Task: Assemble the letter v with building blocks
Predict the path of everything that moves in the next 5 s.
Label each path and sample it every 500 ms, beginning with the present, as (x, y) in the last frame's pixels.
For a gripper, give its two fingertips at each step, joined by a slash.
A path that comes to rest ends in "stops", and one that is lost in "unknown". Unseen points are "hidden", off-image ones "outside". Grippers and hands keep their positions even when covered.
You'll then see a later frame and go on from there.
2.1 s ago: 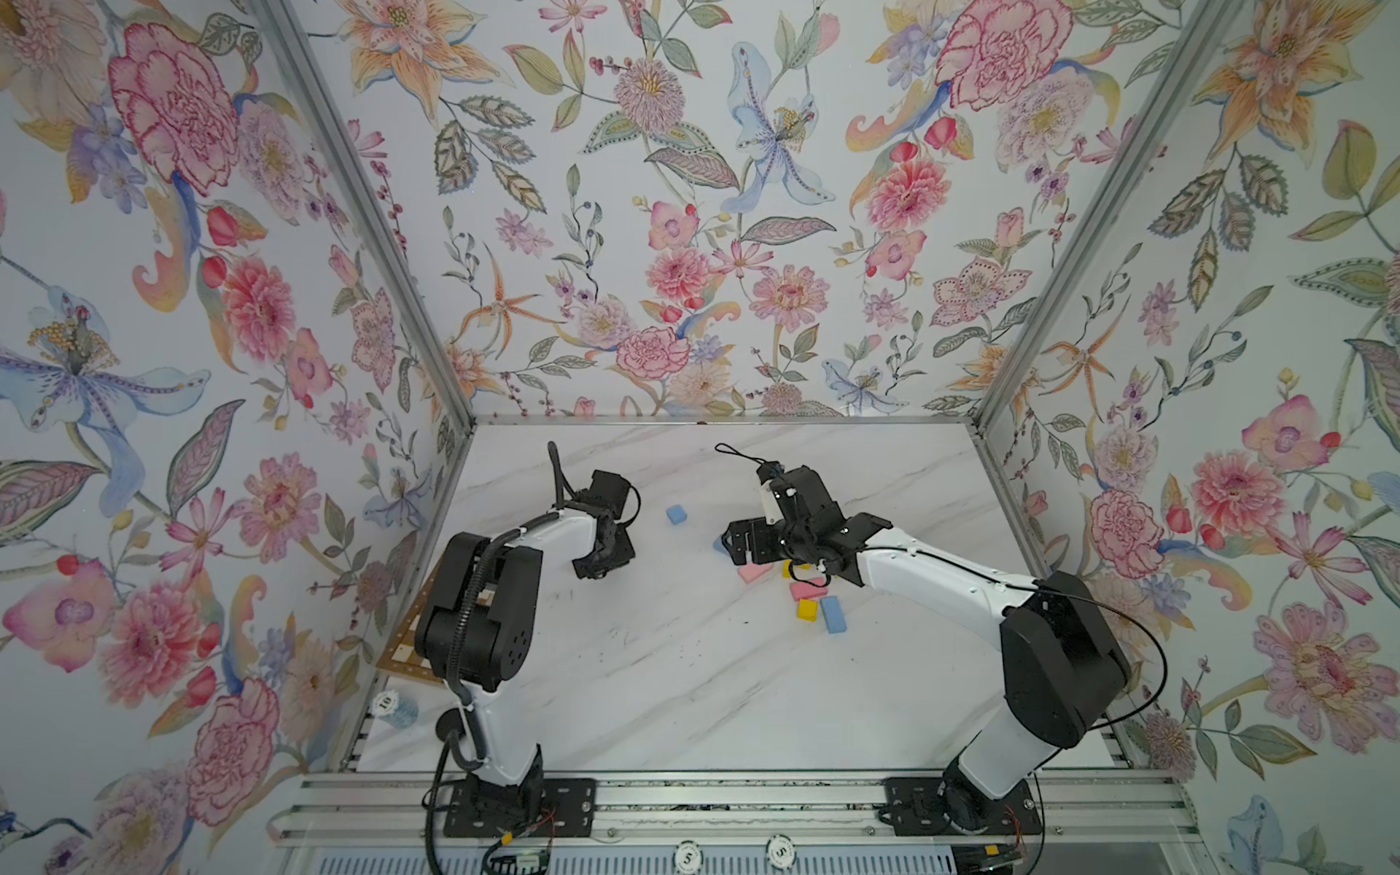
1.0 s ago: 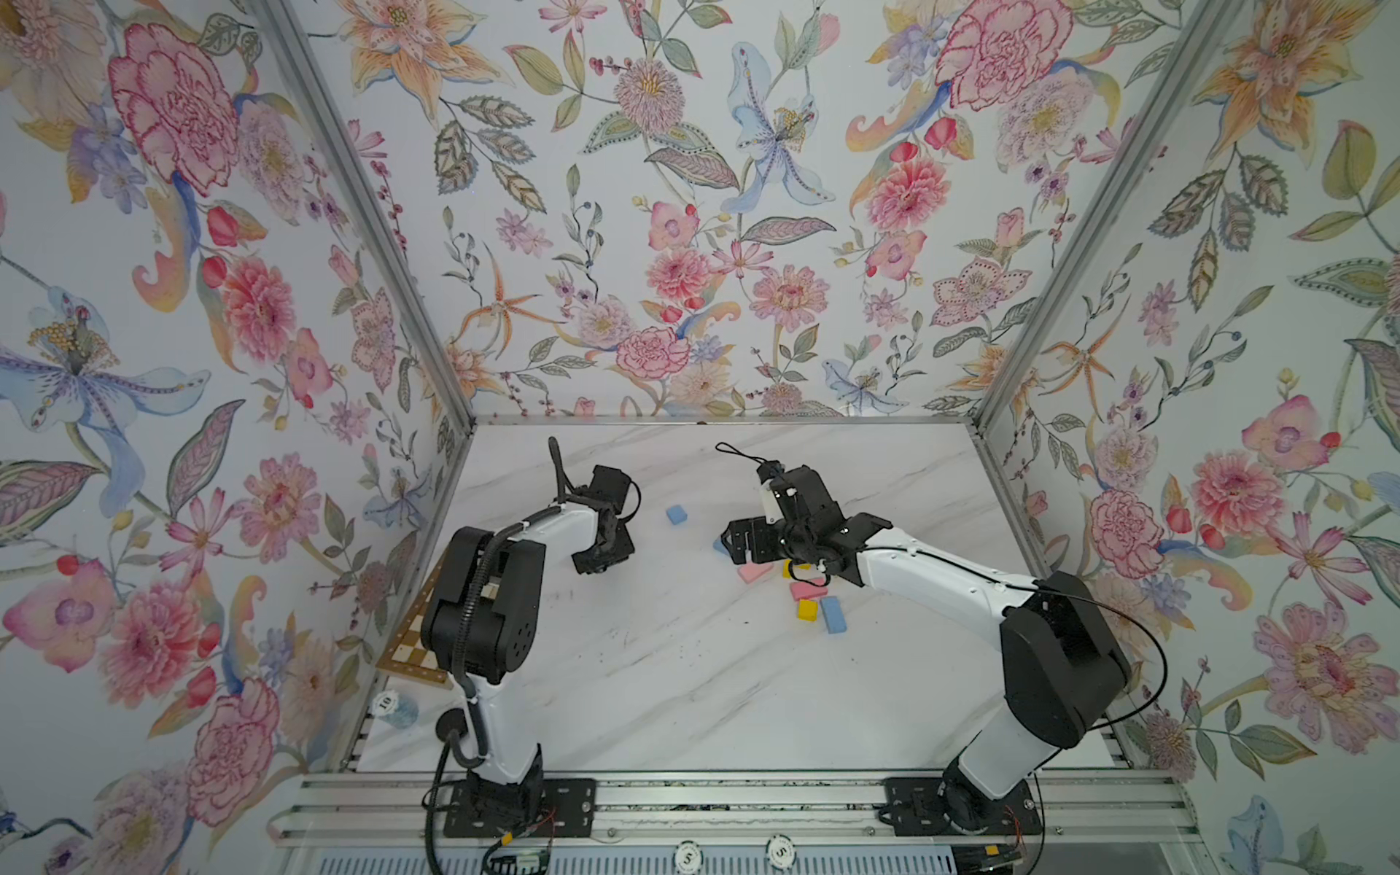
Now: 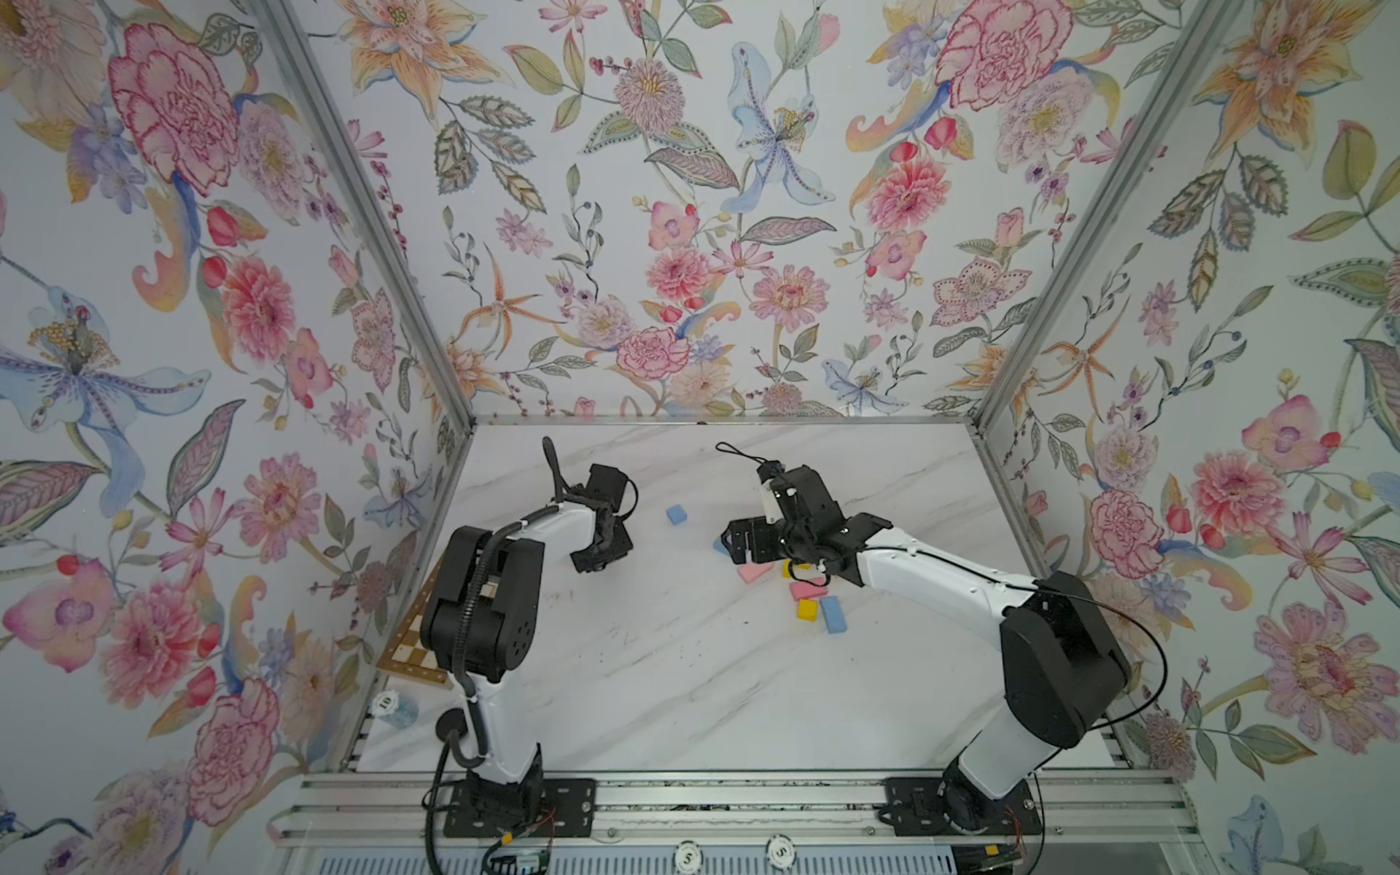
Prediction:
robot's left gripper: (596, 559)/(612, 552) (595, 558)/(616, 549) (586, 562)/(622, 546) (653, 494)/(705, 489) (620, 503)/(673, 505) (567, 507)/(615, 493) (571, 523)/(616, 504) stops
robot's right gripper: (723, 538)/(770, 531) (724, 538)/(771, 531) (743, 524)/(790, 523) (829, 495)/(877, 509) (820, 521)/(869, 533) (795, 533)/(844, 539) stops

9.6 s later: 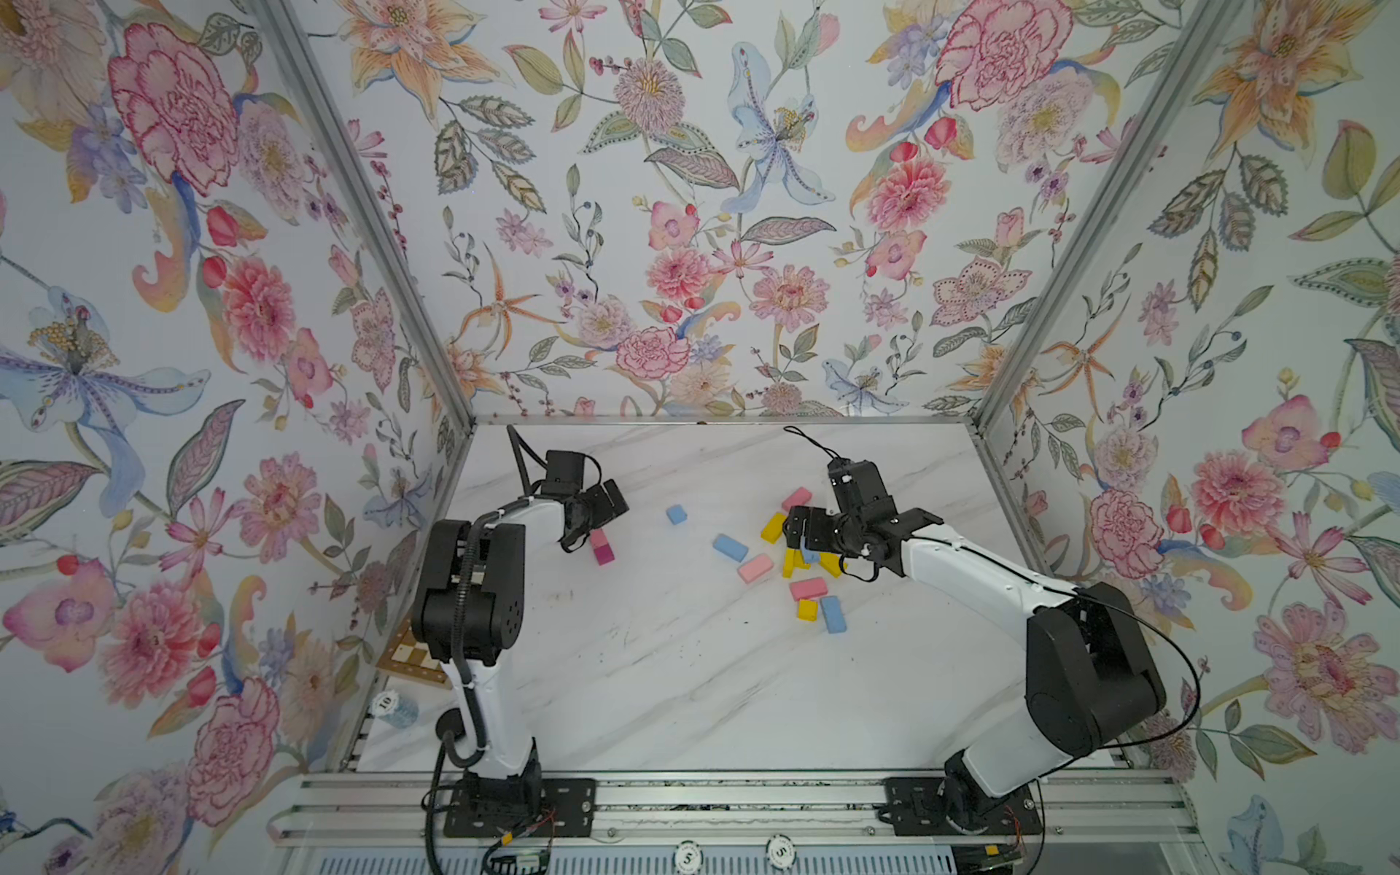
robot's left gripper: (585, 527)/(624, 503) (582, 533)/(622, 509) (647, 498)/(697, 499) (724, 537)/(762, 556) (745, 549)/(772, 565) (750, 561)/(771, 574) (752, 561)/(764, 571) (667, 515)/(678, 526) (639, 524)/(649, 535) (631, 530)/(640, 541) (633, 515)/(653, 533)
robot's right gripper: (784, 527)/(833, 533) (785, 527)/(834, 532) (847, 503)/(896, 520) (867, 517)/(914, 539) (866, 519)/(912, 541) (866, 519)/(912, 542) (866, 520)/(912, 542) (815, 515)/(863, 528) (778, 523)/(826, 532) stops

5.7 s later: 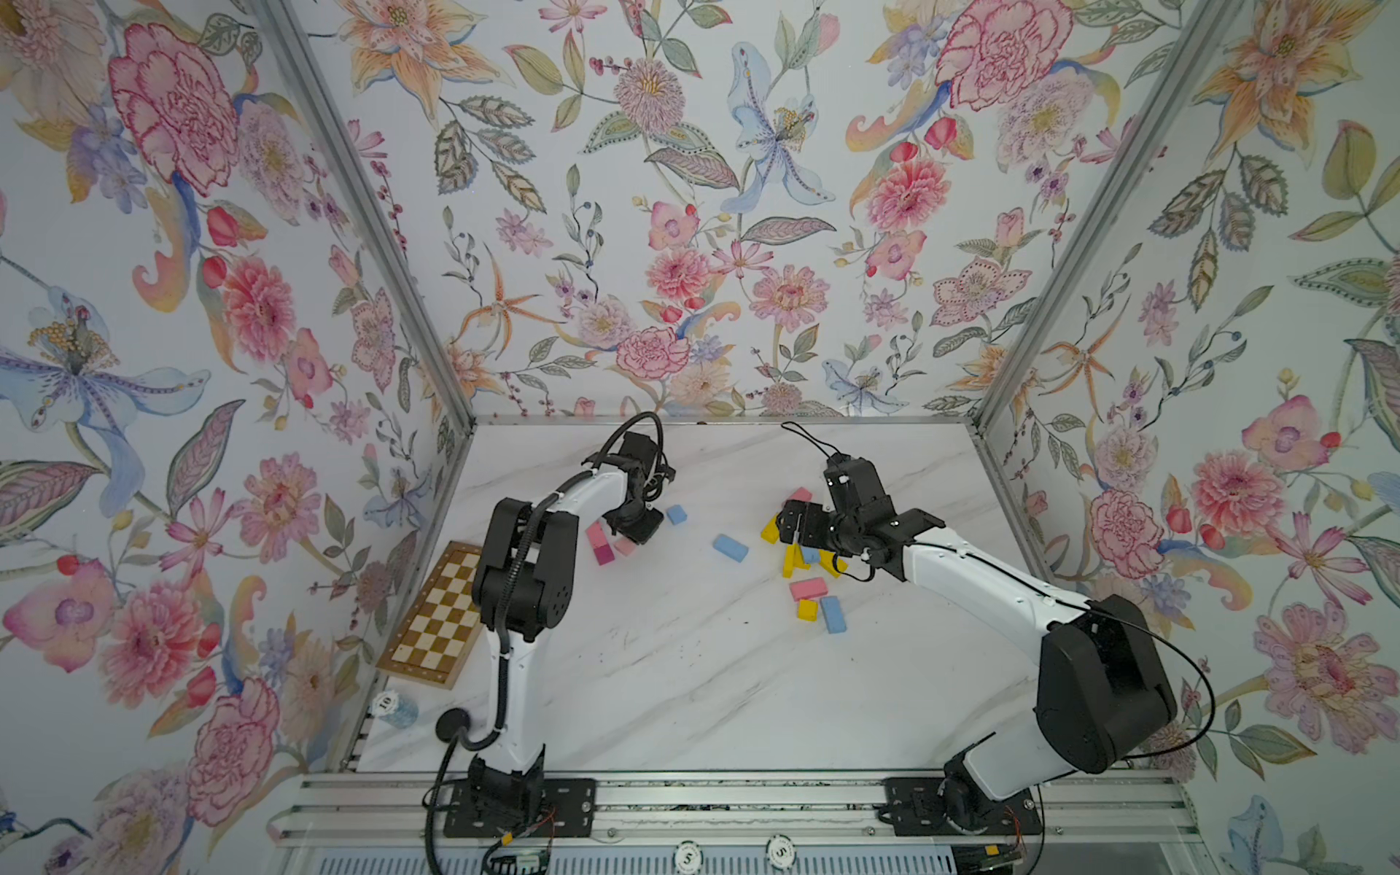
robot's left gripper: (633, 529)/(645, 537) (638, 529)/(648, 538) (641, 529)/(650, 540) (640, 531)/(647, 543) (643, 534)/(650, 547) (641, 534)/(647, 546) (635, 534)/(642, 546) (635, 534)/(642, 546) (635, 533)/(642, 548) (634, 530)/(645, 550) (645, 463)/(675, 503)
robot's right gripper: (778, 520)/(827, 529) (777, 521)/(826, 529) (777, 522)/(826, 530) (775, 520)/(825, 528) (776, 518)/(826, 526) (775, 519)/(825, 526) (767, 521)/(818, 528) (768, 522)/(819, 528) (768, 522)/(819, 528) (768, 521)/(818, 528) (835, 503)/(885, 517)

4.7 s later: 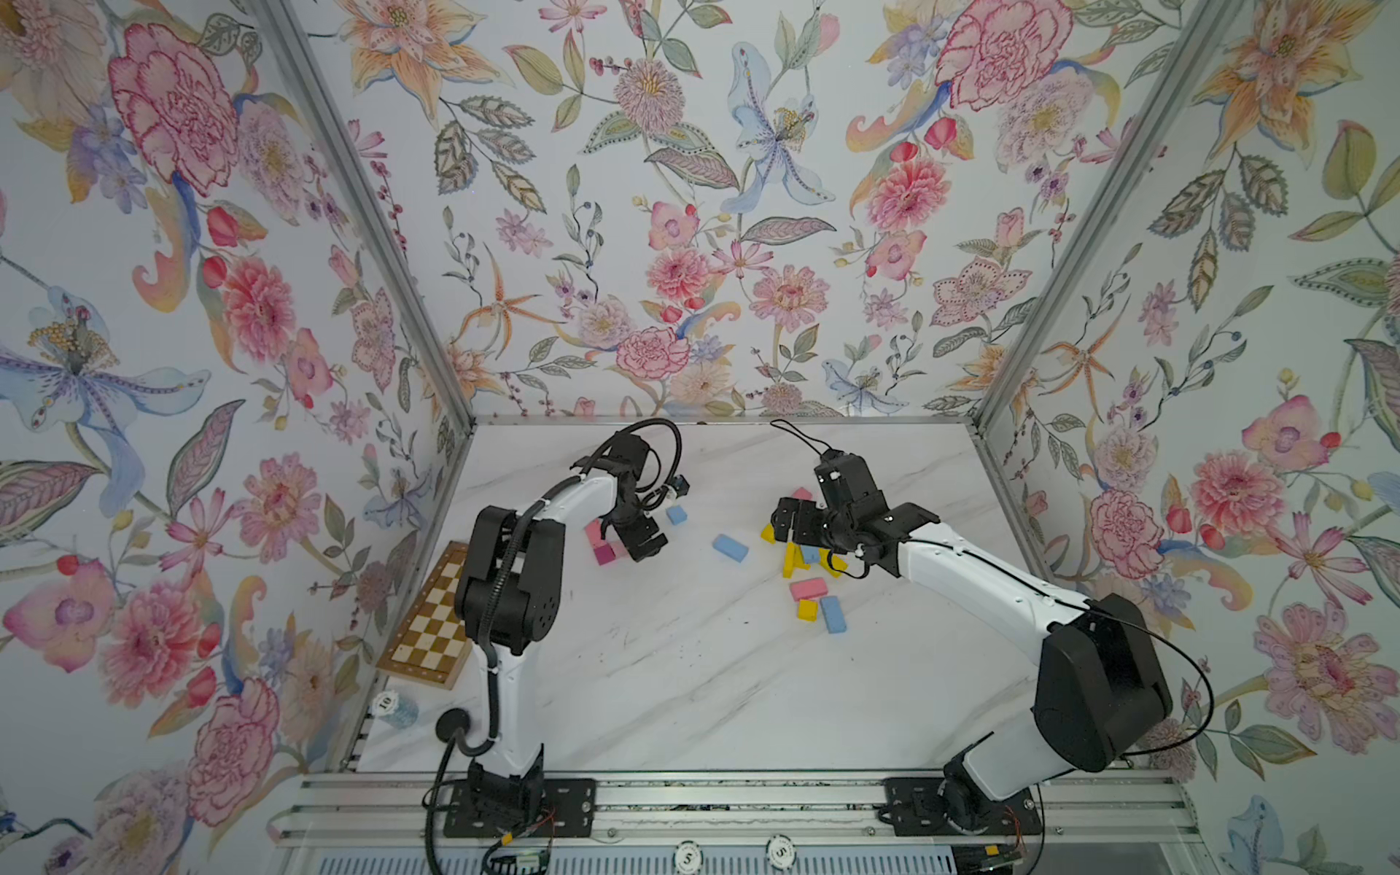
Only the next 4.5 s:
pink rectangular block: (796, 499) (796, 499) (796, 499) (796, 499) (805, 507) (840, 514) (843, 486) (770, 491) (687, 526) (659, 547)
robot's left gripper: (632, 514)/(656, 552) (670, 421)/(707, 463) (667, 415)/(718, 441) (645, 448)/(695, 452) (655, 490)/(697, 476) (670, 498)/(710, 481) (717, 529)/(755, 508) (628, 433)/(670, 412) (561, 489)/(599, 459) (562, 500)/(597, 468)
robot's right gripper: (774, 518)/(824, 525) (827, 522)/(872, 530) (797, 487)/(835, 494) (784, 486)/(817, 494) (791, 494)/(808, 497) (837, 502)/(850, 505) (852, 462)/(866, 467) (759, 465)/(774, 469) (674, 523)/(688, 527) (665, 540)/(684, 544)

